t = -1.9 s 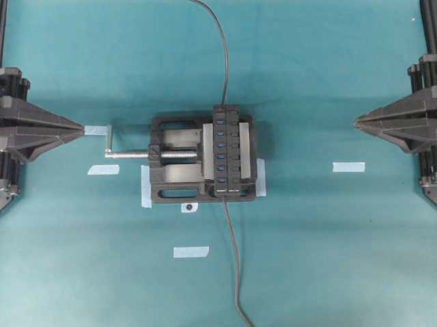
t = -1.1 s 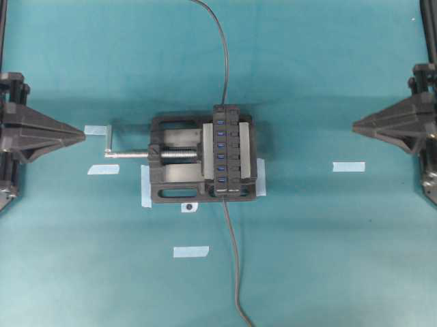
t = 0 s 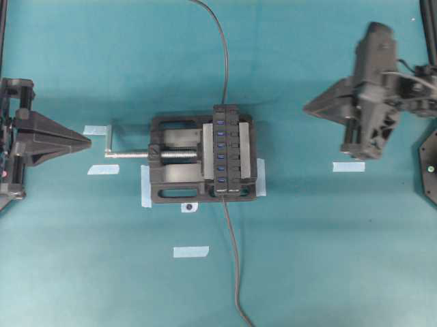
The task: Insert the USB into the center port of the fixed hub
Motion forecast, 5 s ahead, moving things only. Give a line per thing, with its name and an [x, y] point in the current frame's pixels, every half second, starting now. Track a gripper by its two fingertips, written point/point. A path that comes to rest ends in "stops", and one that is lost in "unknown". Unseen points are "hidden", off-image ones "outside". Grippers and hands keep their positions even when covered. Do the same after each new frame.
right gripper: [304, 106]/[304, 110] [284, 100]/[284, 104] [262, 99]/[262, 103] [252, 101]/[252, 106] [242, 103]/[242, 109] [233, 102]/[232, 116] [222, 101]/[221, 122] [217, 102]/[216, 121] [218, 106]/[217, 116] [218, 108]/[218, 114] [216, 103]/[216, 109]

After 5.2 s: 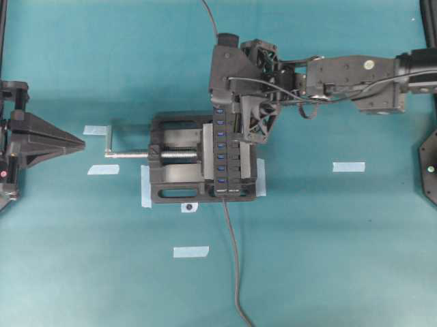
right gripper: [214, 99]/[214, 106] [217, 104]/[217, 110] [217, 107]/[217, 113] [216, 117]/[216, 123] [216, 128]/[216, 134] [216, 133]/[216, 139] [216, 136]/[216, 142] [216, 138]/[216, 144] [215, 141]/[215, 147] stops

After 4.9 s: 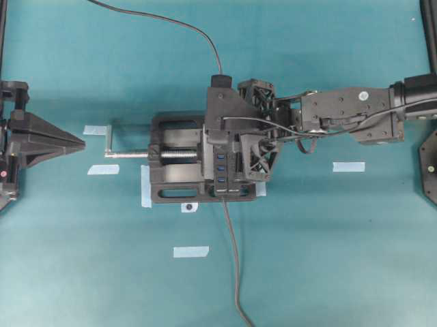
right gripper: [215, 142]/[215, 148] [215, 142]/[215, 148] [216, 142]/[216, 148] [217, 141]/[217, 147] [217, 142]/[217, 148] [217, 142]/[217, 148] [218, 141]/[218, 149] [218, 138]/[218, 151] [219, 133]/[218, 153] [224, 128]/[222, 153] [233, 122]/[232, 148]

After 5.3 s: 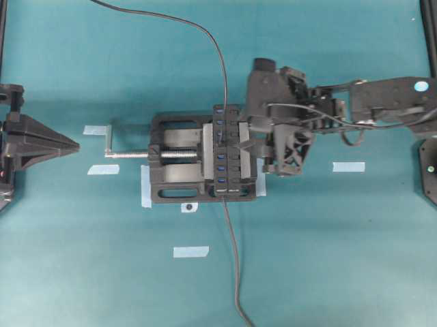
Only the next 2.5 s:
right gripper: [239, 119]/[237, 146] [247, 118]/[245, 145] [254, 116]/[252, 144] [261, 114]/[259, 142] stops

